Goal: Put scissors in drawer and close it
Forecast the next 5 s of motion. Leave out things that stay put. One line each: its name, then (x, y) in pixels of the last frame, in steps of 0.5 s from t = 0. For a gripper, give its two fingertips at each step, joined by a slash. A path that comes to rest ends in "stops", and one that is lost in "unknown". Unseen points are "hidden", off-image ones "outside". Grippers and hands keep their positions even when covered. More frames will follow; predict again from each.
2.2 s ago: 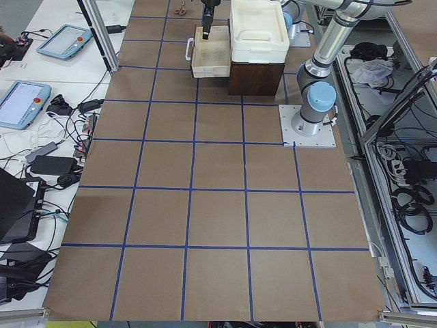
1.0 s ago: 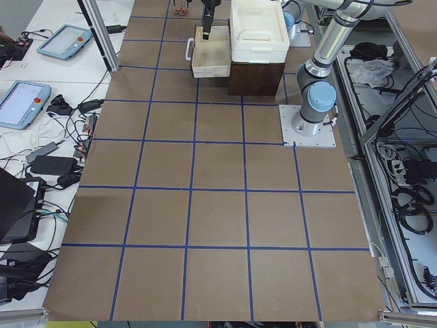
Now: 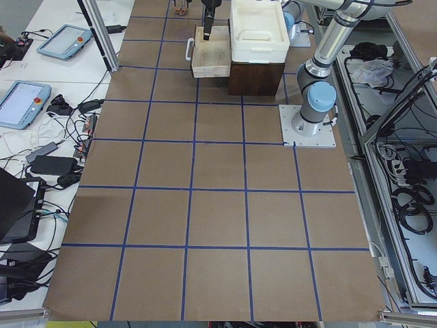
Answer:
orange-handled scissors: (181, 9) (181, 6) (181, 4) (181, 1) (185, 4) (190, 6) (195, 11) (203, 27) (207, 37) (208, 43) (209, 52)
left gripper: (175, 6)/(187, 8) outside outside outside outside outside (194, 10)/(197, 10) (201, 24)/(205, 24) (205, 34)/(209, 34) (206, 40)/(211, 40) (203, 42)/(215, 42)
right gripper: (206, 40)/(206, 38) (206, 40)/(206, 38) (206, 40)/(206, 38) (206, 40)/(206, 38) (205, 42)/(205, 40) (204, 43)/(204, 41) (204, 45)/(204, 43) (205, 48)/(205, 46) stops

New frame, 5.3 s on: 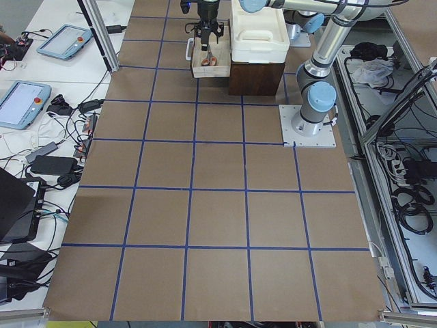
right gripper: (204, 51)/(204, 49) (195, 46)/(195, 44) (186, 42)/(186, 40) (176, 38)/(176, 36) (167, 44)/(167, 42) (169, 51)/(169, 49) (173, 58)/(173, 56) (176, 64)/(176, 62) (180, 62)/(180, 60) (185, 60)/(185, 58) (191, 59)/(191, 57)

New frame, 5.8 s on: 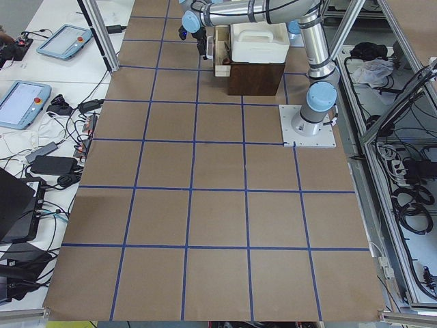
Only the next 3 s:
wooden drawer with white handle: (231, 51) (239, 51) (245, 51) stops
right gripper: (206, 59)/(206, 57) (213, 59)/(213, 57) (220, 58)/(220, 56) (209, 45)/(209, 43) (201, 31)/(201, 29) (200, 20)/(200, 18) (198, 30)/(198, 28)

